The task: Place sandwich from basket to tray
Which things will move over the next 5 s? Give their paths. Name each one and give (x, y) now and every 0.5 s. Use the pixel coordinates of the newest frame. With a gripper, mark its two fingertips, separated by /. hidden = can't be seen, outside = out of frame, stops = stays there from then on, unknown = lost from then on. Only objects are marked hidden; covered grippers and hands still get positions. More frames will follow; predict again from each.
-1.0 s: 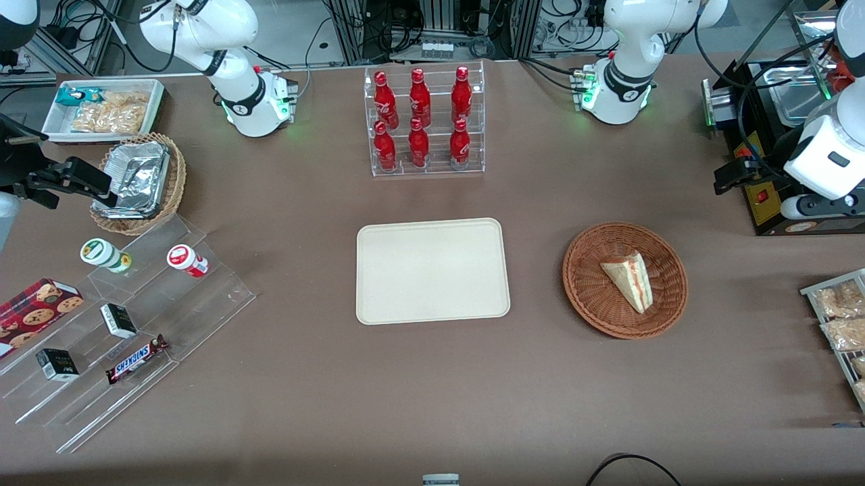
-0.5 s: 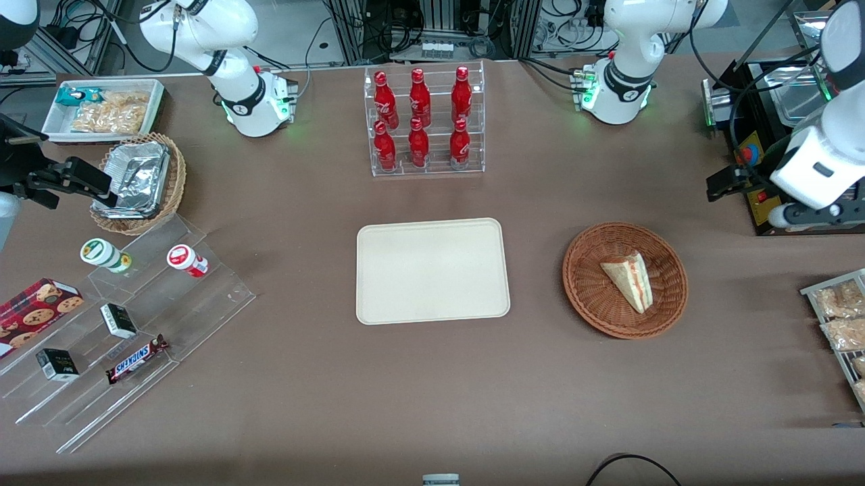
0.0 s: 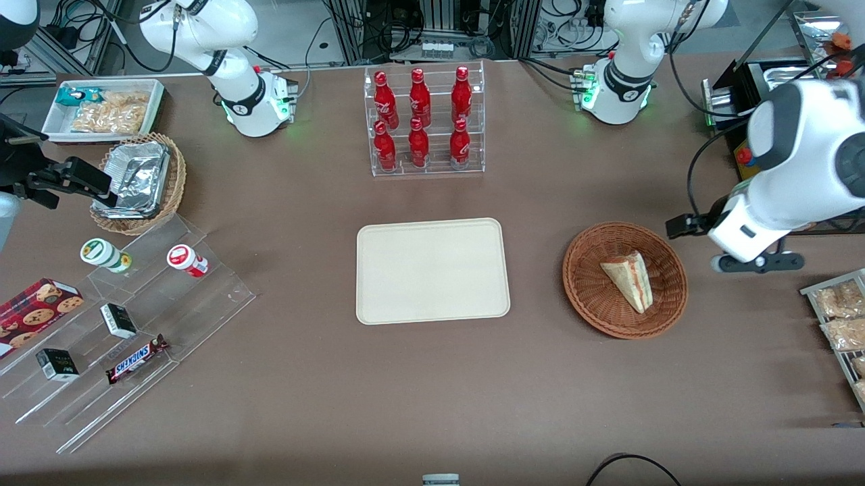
triangular sandwich: (629, 279) (629, 279) (629, 279) (629, 279) (629, 279) (627, 279) (594, 275) (530, 275) (472, 274) (439, 266) (436, 266)
gripper: (672, 234)/(719, 232) (645, 261)/(685, 252) (621, 274)/(653, 256) (620, 277)/(648, 258) (616, 278)/(639, 262) (627, 267)/(635, 264) (597, 257)/(603, 257) (529, 261)/(535, 261) (471, 259)/(477, 258) (434, 251)/(440, 250) (429, 253)/(434, 252)

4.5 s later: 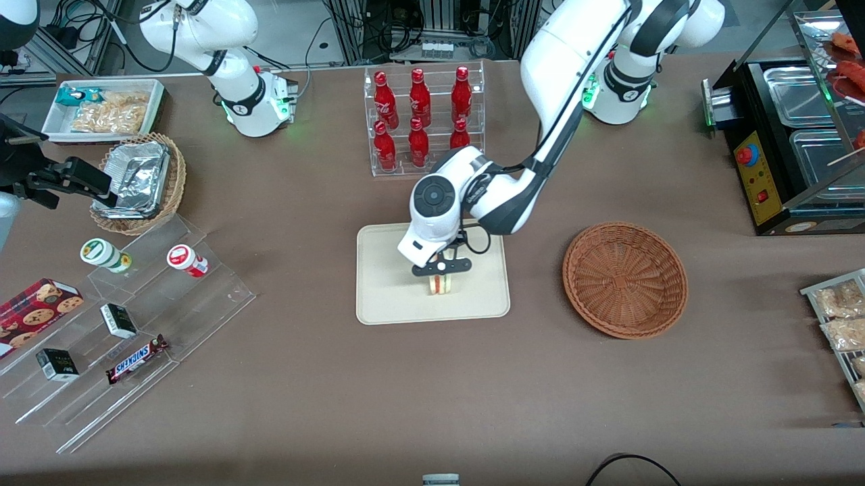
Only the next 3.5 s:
gripper: (436, 251)/(441, 250) (429, 253)/(434, 252) (415, 256)/(441, 252) (425, 247)/(464, 241) (489, 261)/(529, 247) (550, 260)/(593, 248) (625, 227)/(672, 218) (673, 194)/(723, 188)

